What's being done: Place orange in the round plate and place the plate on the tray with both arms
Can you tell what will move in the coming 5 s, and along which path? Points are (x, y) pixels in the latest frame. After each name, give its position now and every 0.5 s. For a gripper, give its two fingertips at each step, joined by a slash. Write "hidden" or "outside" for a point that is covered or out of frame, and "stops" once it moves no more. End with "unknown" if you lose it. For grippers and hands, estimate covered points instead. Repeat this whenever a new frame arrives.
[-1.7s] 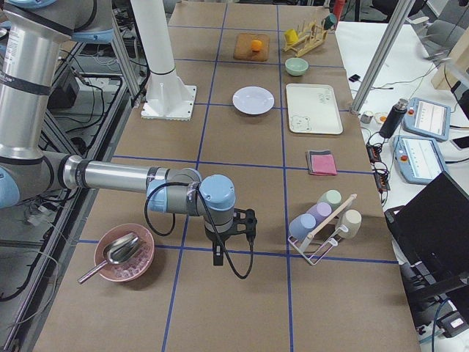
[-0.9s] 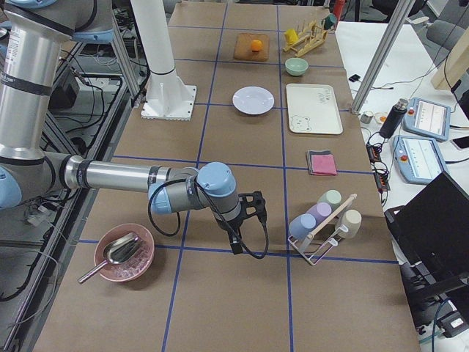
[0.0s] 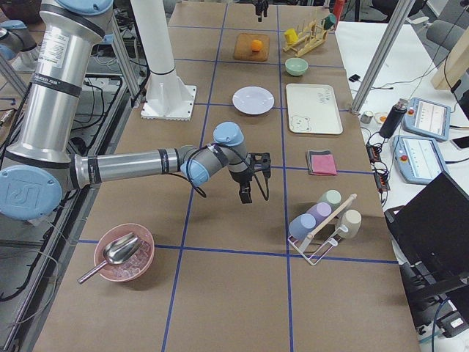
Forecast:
orange: (256, 45) (256, 45) (257, 45) (258, 45) (261, 59) (259, 82) hidden hidden hidden (253, 98) (253, 98)
left gripper: (246, 203)/(248, 197) (246, 203)/(248, 197) (247, 201)/(249, 195) (250, 197)/(252, 191) (257, 180)/(259, 175) (260, 167)/(261, 162) (259, 156)/(260, 151) (256, 145)/(258, 140) (252, 134)/(256, 130) (239, 116)/(245, 111) (231, 109)/(240, 96)
right gripper: (259, 22)/(260, 19) (256, 38)/(258, 34) (255, 49)/(256, 44) (256, 50)/(257, 45) (261, 65)/(261, 58) (261, 88)/(260, 81) (263, 87)/(263, 80) (270, 66)/(270, 60) (277, 44)/(277, 40) outside outside

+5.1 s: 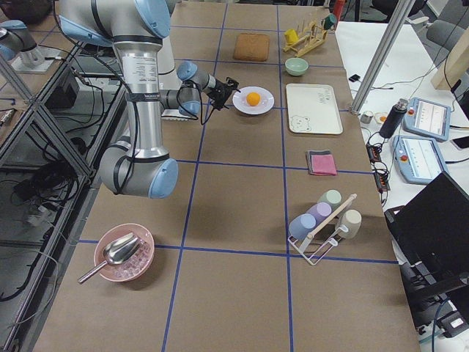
orange: (253, 98) (253, 98) (253, 98) (255, 97) (267, 90) (282, 84) (311, 91) (324, 102) (321, 102) (316, 101) (313, 100)
round white plate: (254, 100) (254, 100) (254, 100) (255, 99) (264, 91) (276, 85) (302, 87) (316, 98) (317, 102) stops
left gripper: (229, 108)/(239, 92) (235, 106)/(242, 93) (240, 103)/(245, 95) (247, 100)/(248, 96) (255, 93)/(255, 89) (266, 87)/(265, 83) (293, 88)/(292, 85) (305, 99)/(304, 95) (298, 107)/(299, 106) (289, 114)/(291, 115) (280, 134)/(283, 135)

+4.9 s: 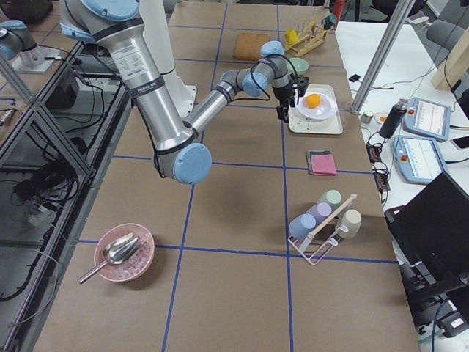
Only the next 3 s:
left gripper: (283, 120)/(286, 122) (273, 169)/(274, 167) (262, 218)/(263, 213) (250, 241)/(250, 235) (237, 254)/(237, 247) (229, 261)/(230, 255) (228, 262)/(229, 256)

